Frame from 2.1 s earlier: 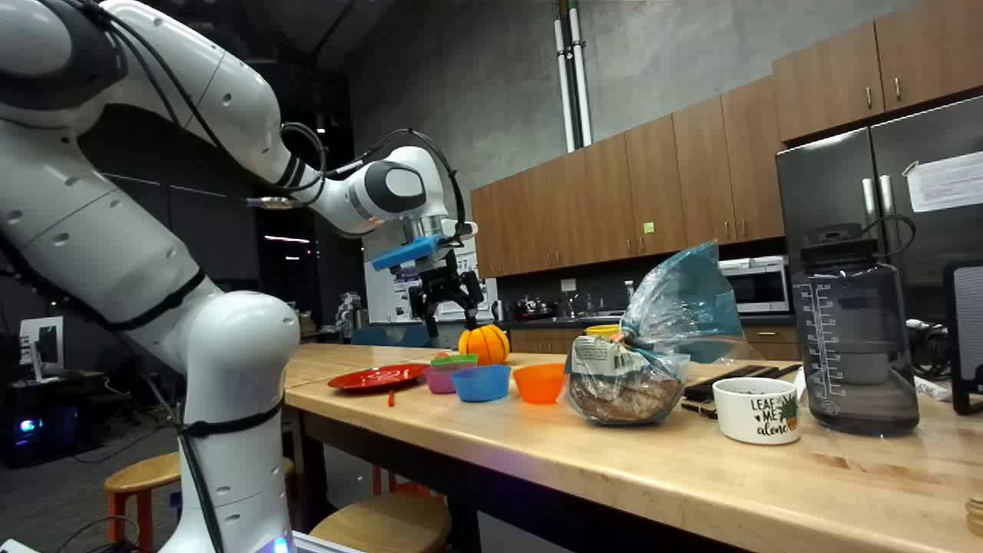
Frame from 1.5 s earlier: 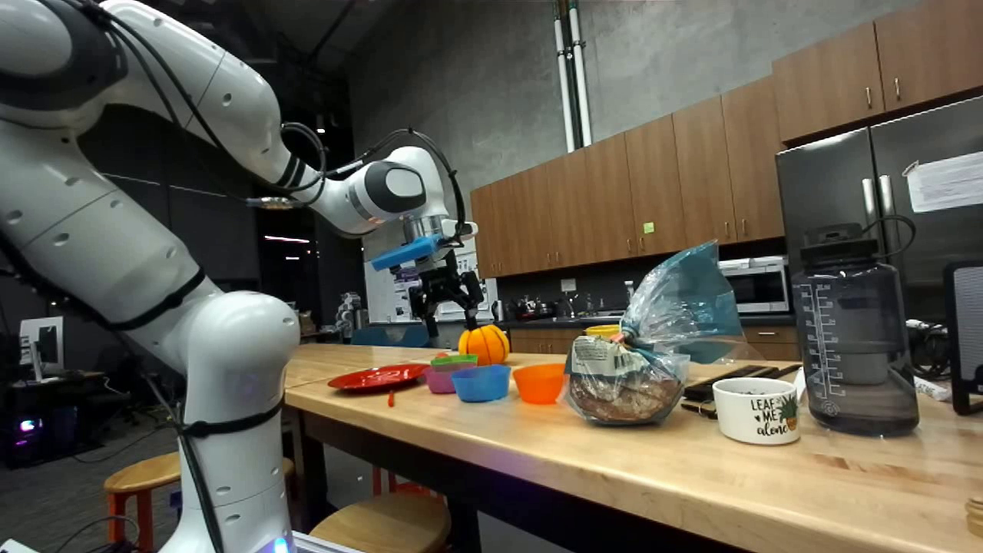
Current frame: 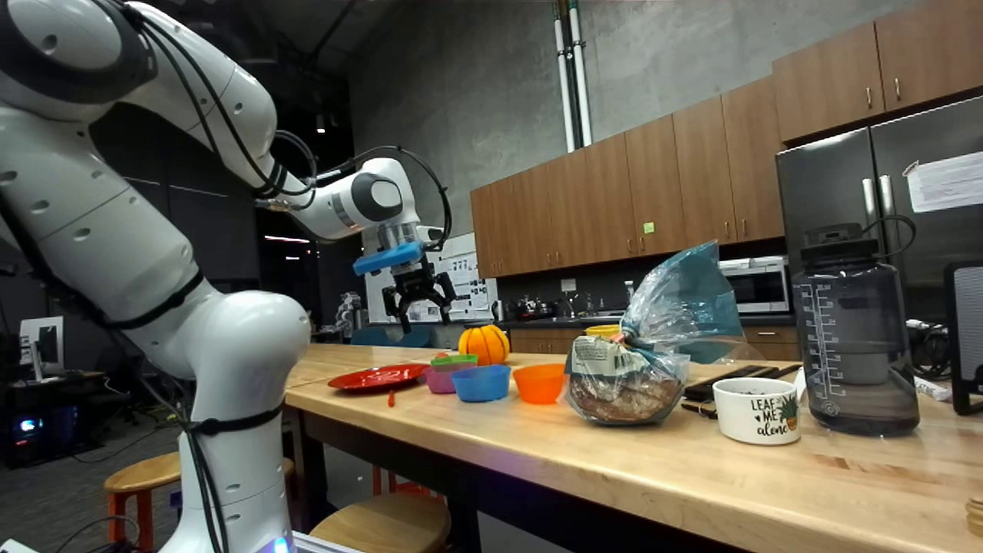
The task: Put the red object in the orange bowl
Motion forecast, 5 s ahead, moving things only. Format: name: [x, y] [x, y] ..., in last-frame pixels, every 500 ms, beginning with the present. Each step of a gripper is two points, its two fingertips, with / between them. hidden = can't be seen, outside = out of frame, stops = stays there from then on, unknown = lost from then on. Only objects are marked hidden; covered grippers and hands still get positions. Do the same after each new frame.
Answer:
gripper: [448, 326]/[412, 334] [445, 326]/[408, 335] [445, 326]/[408, 335] [440, 326]/[404, 334] [431, 325]/[396, 333] [431, 324]/[398, 332] [426, 327]/[395, 335] stops

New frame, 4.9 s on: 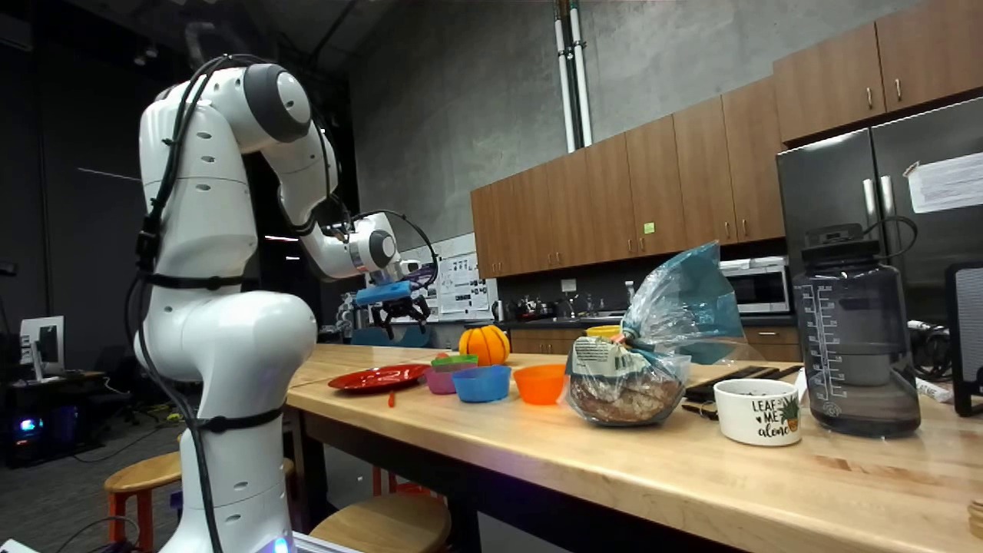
small red toy fruit: [442, 359] [442, 359] [442, 359] [442, 359] [442, 359] [439, 356] [416, 332] [425, 326] [442, 326] [456, 330] [470, 330]
gripper: [423, 333]/[394, 338] [430, 337]/[401, 343] [443, 347]/[415, 353] [453, 351]/[427, 358] [449, 361]/[434, 365] [447, 358]/[433, 361] [424, 335]/[409, 337] [427, 319]/[412, 321] [452, 330]/[436, 331] [462, 335]/[447, 336] [476, 336]/[461, 336]

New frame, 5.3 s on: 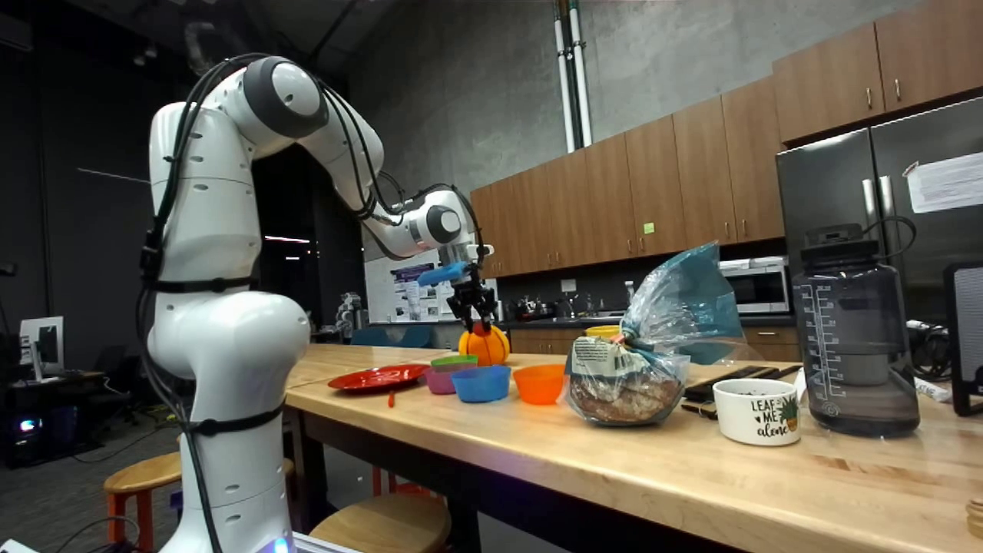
small red toy fruit: [481, 327] [492, 328] [484, 327] [479, 326] [482, 326] [485, 326] [511, 322] [535, 321] [550, 324] [553, 333] [547, 348]
gripper: [488, 331]/[473, 333] [501, 331]/[488, 334] [494, 330]/[480, 332] [485, 329]/[472, 331] [485, 328]/[472, 331] [489, 329]/[475, 332] [519, 323]/[506, 326] [545, 324]/[533, 325] [559, 327]/[547, 330] [561, 336]/[550, 338] [550, 353]/[539, 355]

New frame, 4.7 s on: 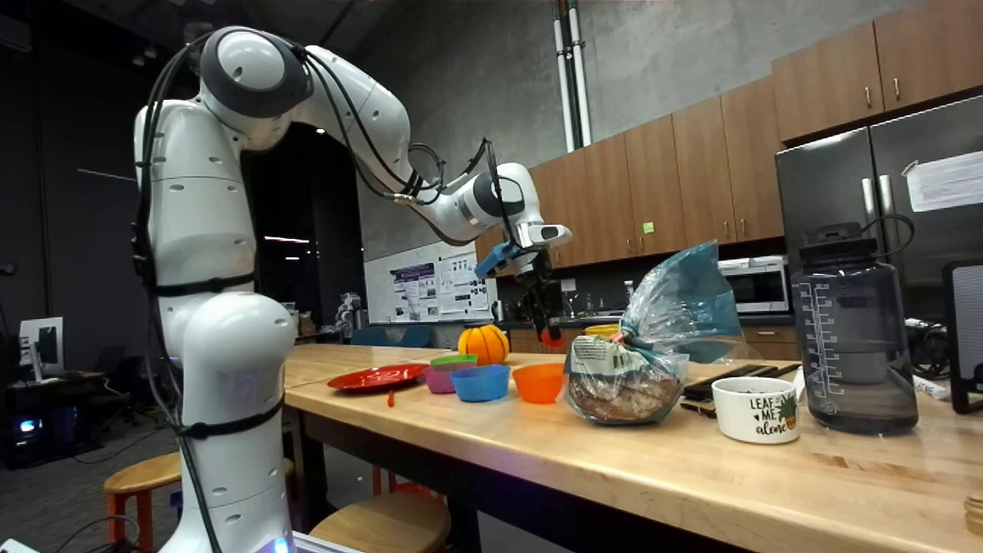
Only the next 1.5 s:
small red toy fruit: [551, 336] [544, 354] [541, 369] [538, 385]
gripper: [557, 339]/[546, 342] [549, 358]/[539, 360] [556, 364]/[541, 366] [556, 345]/[535, 349]

